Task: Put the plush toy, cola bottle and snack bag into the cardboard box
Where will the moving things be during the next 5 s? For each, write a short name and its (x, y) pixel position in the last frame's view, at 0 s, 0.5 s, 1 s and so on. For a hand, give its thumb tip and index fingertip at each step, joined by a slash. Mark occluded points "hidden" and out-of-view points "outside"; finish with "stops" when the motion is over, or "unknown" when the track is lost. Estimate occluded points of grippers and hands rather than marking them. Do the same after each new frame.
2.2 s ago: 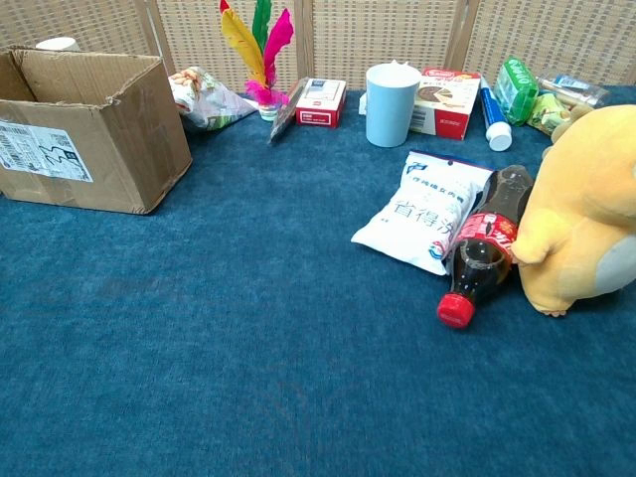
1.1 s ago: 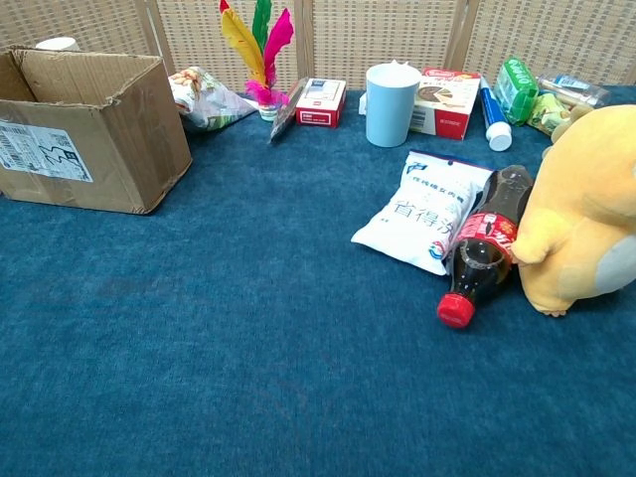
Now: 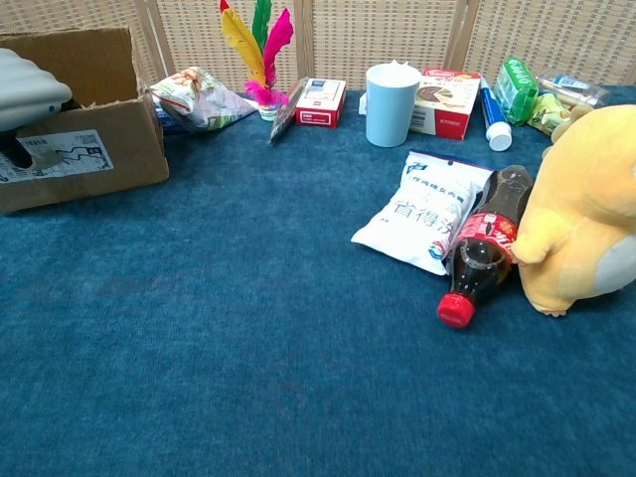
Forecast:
cardboard box: (66, 119) (115, 81) (215, 81) (257, 104) (264, 122) stops
yellow plush toy: (592, 209) (592, 209) (592, 209) (592, 209) (592, 209) (592, 209) (592, 209) (592, 209) (590, 209) (594, 200) (571, 125)
left robot hand: (60, 159)/(79, 117) (125, 110)/(134, 65) (233, 107)/(244, 65) (266, 140)/(283, 101) (265, 138)/(309, 80) (234, 54)/(282, 21) outside outside outside outside outside
right robot hand: outside outside outside outside outside outside outside outside (629, 203)/(578, 90) (612, 212)/(555, 117) (602, 172)/(590, 111)

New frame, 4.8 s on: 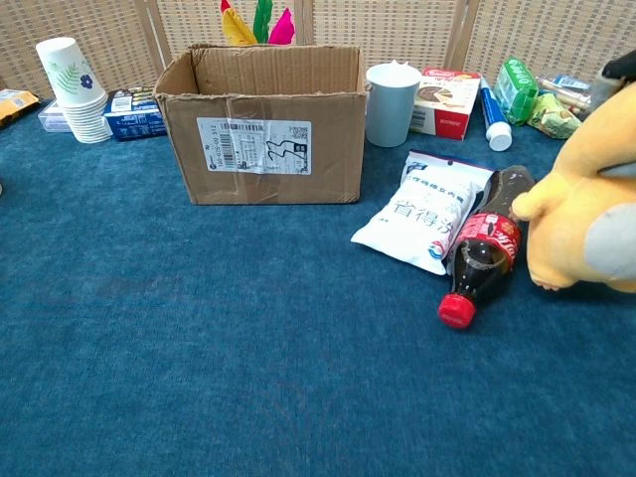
yellow plush toy: (606, 186) (519, 35) (370, 1) (254, 15) (252, 49) (253, 84) (254, 95) stops
right robot hand: (602, 172)/(590, 111) outside outside outside outside outside outside outside (615, 140)/(540, 87) (572, 231)/(489, 178) (543, 251)/(468, 206)

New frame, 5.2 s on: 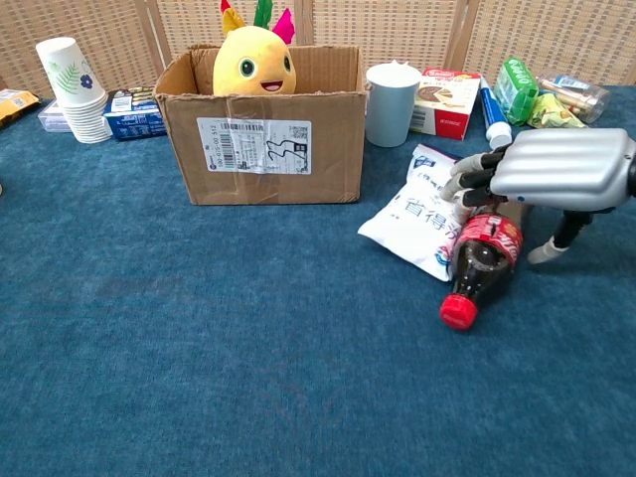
cola bottle: (490, 243) (520, 235) (530, 171) (503, 62) (467, 2) hidden (304, 9) (294, 20) (299, 59) (304, 87) (309, 91)
white snack bag: (431, 212) (452, 213) (462, 213) stops
right robot hand: (531, 258)/(460, 218) (547, 253)/(493, 210) (544, 207)/(516, 148) (529, 155)/(527, 80) outside outside outside (262, 4)/(281, 0) (278, 3)/(294, 0) outside outside

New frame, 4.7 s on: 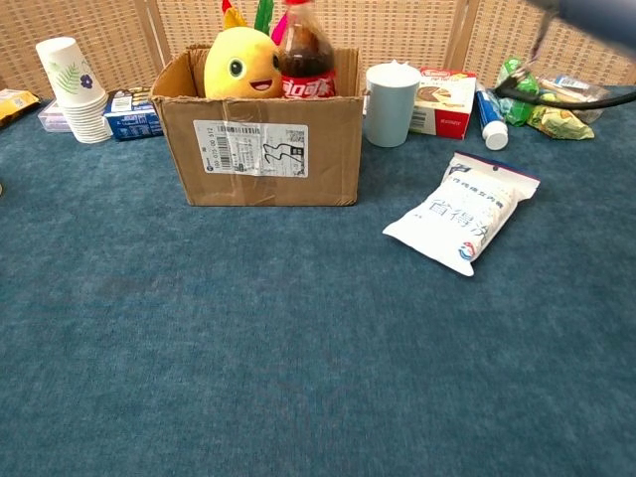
white snack bag: (464, 213) (464, 213) (464, 213) (464, 213) (464, 213) (464, 213) (465, 221) (503, 159) (569, 35) hidden hidden
right robot hand: outside outside (595, 159)/(545, 76) (546, 242)/(471, 166) (500, 241)/(417, 166) (476, 255)/(393, 192) (461, 264)/(402, 221) (489, 196)/(434, 143) outside outside outside

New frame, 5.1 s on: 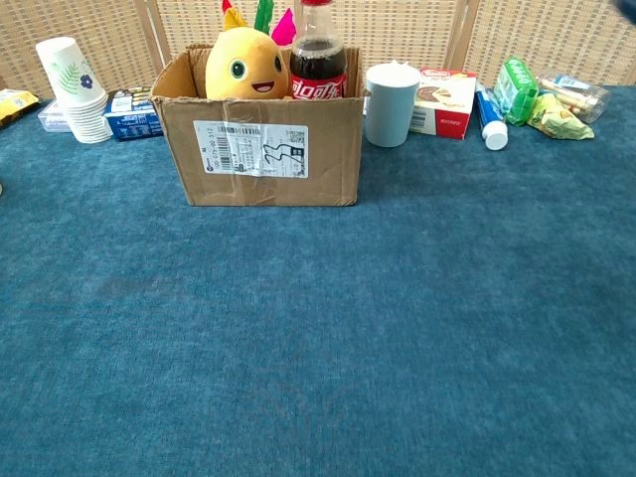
yellow plush toy: (247, 97) (243, 97) (245, 97) (246, 97) (247, 97) (247, 97) (240, 96) (225, 99) stops
cola bottle: (318, 90) (301, 93) (307, 92) (309, 91) (317, 91) (332, 89) (328, 89) (320, 90) stops
white snack bag: hidden hidden hidden hidden (267, 7) (283, 20) (269, 35) (241, 56) stops

